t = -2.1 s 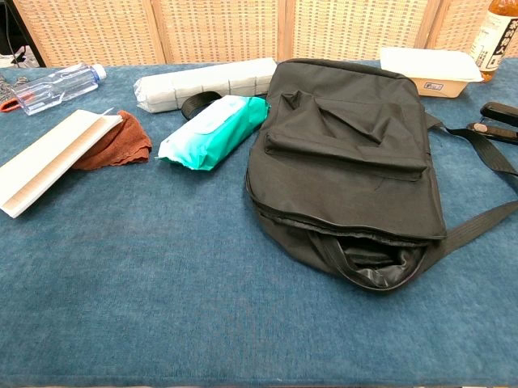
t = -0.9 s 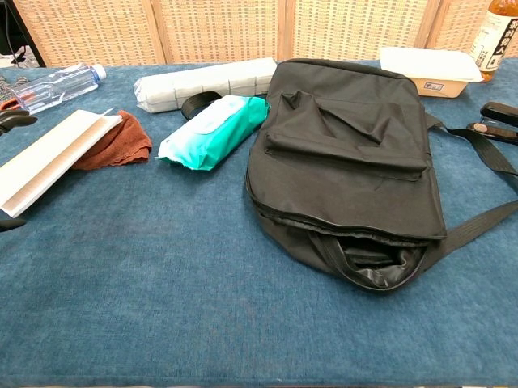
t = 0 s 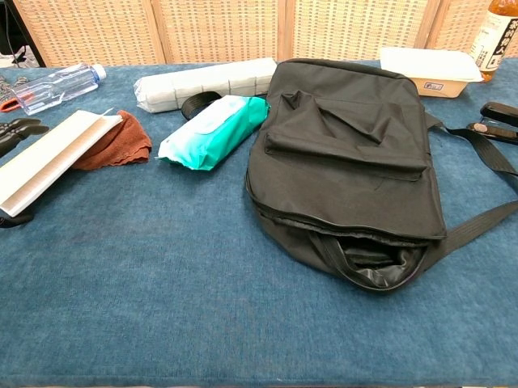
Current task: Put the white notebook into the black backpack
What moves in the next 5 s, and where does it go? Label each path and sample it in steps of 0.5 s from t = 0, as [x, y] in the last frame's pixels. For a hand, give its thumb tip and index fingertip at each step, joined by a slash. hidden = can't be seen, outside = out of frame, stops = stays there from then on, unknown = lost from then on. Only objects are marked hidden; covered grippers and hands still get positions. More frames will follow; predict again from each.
white notebook: [47, 158] [46, 155] [49, 144] [49, 132] [51, 115] [50, 103] [42, 99] [43, 102] [43, 101] [43, 92] [52, 62]
black backpack: [346, 168] [346, 168] [346, 168] [346, 168] [346, 168] [346, 168] [346, 168] [346, 168] [346, 168] [344, 169] [333, 171]
left robot hand: [33, 217]/[49, 129] [29, 202]/[50, 129] [25, 168]/[23, 161] [17, 146]/[15, 140] [10, 113]/[9, 106] [7, 95]/[6, 88] outside outside outside outside outside
right robot hand: outside outside outside outside [484, 235]/[434, 129] [427, 251]/[379, 160] [401, 270]/[359, 200] [376, 258]/[349, 195] [362, 224]/[344, 189] [353, 188]/[345, 168] [313, 158]/[307, 131]

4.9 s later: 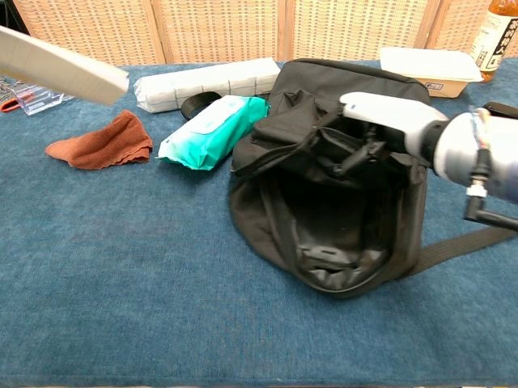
white notebook: [45, 65] [80, 50] [120, 44] [194, 59] [232, 69] [265, 80] [281, 99] [281, 144] [313, 146] [325, 150] [329, 155]
black backpack: [335, 171] [324, 174] [326, 167] [327, 162] stops
left robot hand: outside outside [41, 0]/[28, 0] [128, 9]/[121, 0] [194, 28]/[189, 16] [225, 29]/[221, 15] [243, 49]/[241, 37] [277, 118]/[280, 105] [302, 151]/[307, 142] [325, 160]/[331, 153] [333, 180]/[341, 174]
right robot hand: [320, 162]/[312, 134] [285, 145]/[283, 119] [325, 87]/[328, 65] [317, 62]/[323, 44] [327, 57]/[333, 36] [336, 55]/[343, 32] [341, 54]/[349, 31] [343, 54]/[350, 30] [338, 57]/[346, 32] [335, 58]/[344, 32] [339, 56]/[349, 30]

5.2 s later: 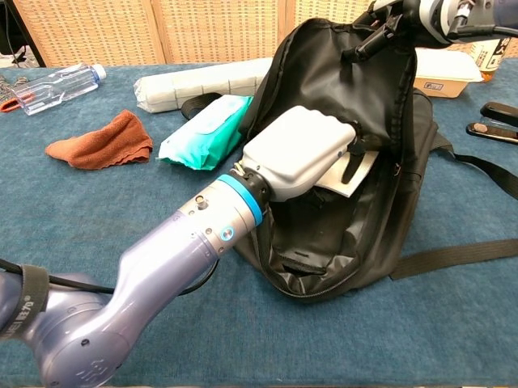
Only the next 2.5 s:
white notebook: [330, 157] [321, 167] [316, 172] [314, 174] [313, 176] hidden
black backpack: [328, 159] [329, 159] [330, 159] [330, 163] [328, 173] [327, 175]
left robot hand: [336, 188]/[345, 183] [327, 223]/[389, 127] [281, 203]/[335, 91] [183, 142]/[193, 67] [87, 86]/[61, 42] [39, 71]/[8, 26]
right robot hand: [341, 55]/[350, 29] [349, 54]/[358, 29] [357, 54]/[365, 28] [356, 69]/[362, 42] [331, 136]/[316, 81] [347, 147]/[312, 67]

